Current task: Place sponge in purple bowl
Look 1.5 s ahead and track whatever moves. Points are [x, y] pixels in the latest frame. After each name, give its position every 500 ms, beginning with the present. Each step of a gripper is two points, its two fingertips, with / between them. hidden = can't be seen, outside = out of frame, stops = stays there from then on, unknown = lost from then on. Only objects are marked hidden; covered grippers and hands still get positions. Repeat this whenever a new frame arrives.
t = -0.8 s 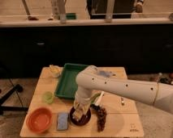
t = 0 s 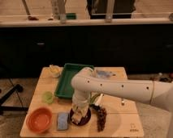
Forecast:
robot's right gripper: [79, 113]/[78, 112] [80, 114]/[77, 112] [86, 117]/[72, 109] [88, 118]/[70, 107]

